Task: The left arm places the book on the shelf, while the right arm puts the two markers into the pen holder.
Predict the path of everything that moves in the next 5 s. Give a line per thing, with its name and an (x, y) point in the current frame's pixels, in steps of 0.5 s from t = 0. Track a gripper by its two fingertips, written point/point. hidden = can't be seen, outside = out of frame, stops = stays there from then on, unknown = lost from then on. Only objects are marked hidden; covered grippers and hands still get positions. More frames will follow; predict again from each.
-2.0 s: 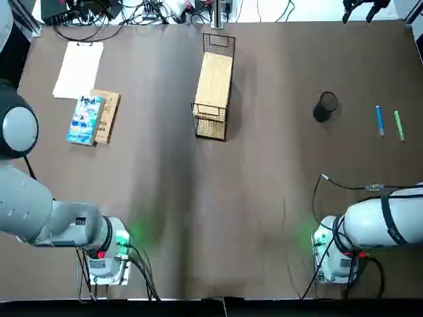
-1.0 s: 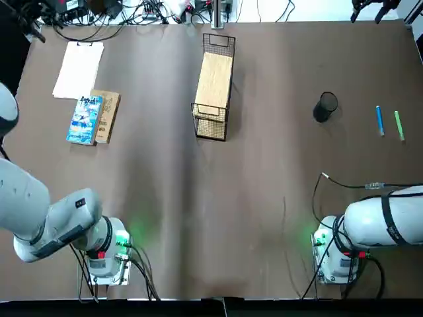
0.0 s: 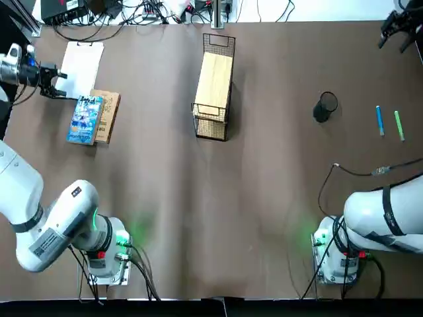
blue illustrated book: (85, 121) (85, 121) (85, 121) (85, 121) (87, 121) (88, 120) (88, 112) (88, 97) (101, 80) (137, 73) (155, 74)
blue marker: (380, 121) (380, 121) (380, 121) (380, 121) (380, 121) (381, 121) (369, 111) (360, 87) (352, 72) (337, 80) (331, 89)
left gripper: (66, 94)/(67, 77) (70, 107)/(72, 92) (75, 112)/(78, 97) (78, 113)/(81, 100) (81, 106)/(84, 102) (81, 107)/(83, 104) (76, 98)/(78, 95) (75, 83)/(77, 81) (87, 67)/(89, 65) (124, 59)/(126, 56) (142, 60)/(144, 58)
right gripper: (379, 48)/(401, 52) (384, 74)/(400, 80) (383, 100)/(396, 104) (375, 111)/(386, 113) (375, 117)/(383, 118) (377, 116)/(381, 117) (365, 105)/(369, 106) (357, 80)/(359, 82) (351, 64)/(351, 67) (338, 73)/(338, 76) (334, 79)/(334, 82)

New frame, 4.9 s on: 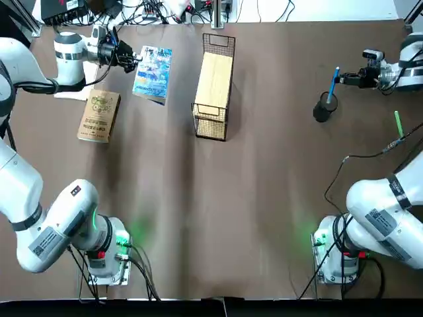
blue illustrated book: (153, 74) (161, 73) (174, 73) (186, 73) (194, 73) (197, 75) (200, 78) (202, 80) stops
blue marker: (333, 85) (327, 99) (327, 102) stops
green marker: (399, 126) (399, 126) (399, 126) (399, 126) (399, 126) (399, 126) (399, 126) (399, 126) (396, 124) (392, 120) (378, 98)
left gripper: (140, 61)/(142, 58) (149, 60)/(151, 57) (162, 59)/(164, 56) (175, 58)/(177, 55) (182, 58)/(184, 56) (185, 61)/(187, 58) (188, 65)/(190, 62) (190, 68)/(192, 65) (191, 70)/(193, 67) (192, 71)/(194, 68) (187, 71)/(188, 61)
right gripper: (334, 79)/(334, 81) (331, 80)/(332, 84) (337, 70)/(338, 73) (346, 64)/(347, 67) (365, 70)/(367, 74) (393, 82)/(399, 83) (399, 97)/(407, 98) (395, 113)/(404, 114) (391, 117)/(398, 118) (387, 114)/(391, 115) (376, 91)/(378, 93)

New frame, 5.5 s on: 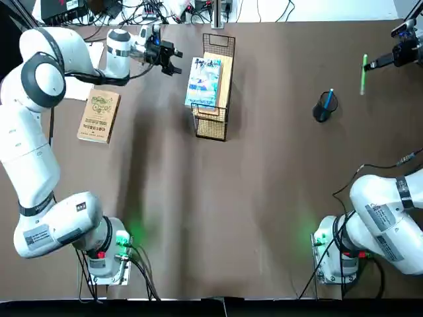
green marker: (364, 75) (341, 77) (336, 85) (332, 94) (329, 104) stops
left gripper: (181, 72)/(182, 55) (160, 69)/(167, 51) (138, 63)/(152, 51) (113, 42)/(131, 35) (89, 22)/(110, 19) (75, 21)/(99, 19) (71, 20)/(95, 18) stops
right gripper: (364, 67)/(365, 69) (343, 71)/(343, 73) (338, 79)/(338, 82) (338, 80)/(339, 83) (338, 81)/(340, 84) (345, 68)/(346, 71) (348, 57)/(351, 62) (349, 48)/(357, 54) (350, 40)/(364, 46) (351, 32)/(371, 38) (351, 31)/(373, 35)

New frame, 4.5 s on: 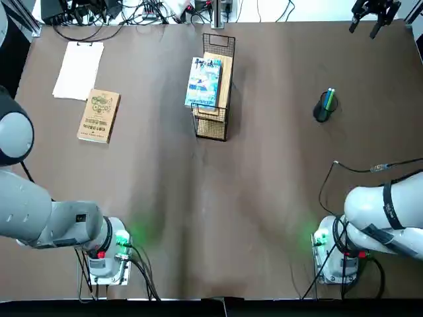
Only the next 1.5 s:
right gripper: (351, 32)/(371, 38) (351, 31)/(373, 35) (350, 24)/(374, 23) (356, 14)/(381, 13)

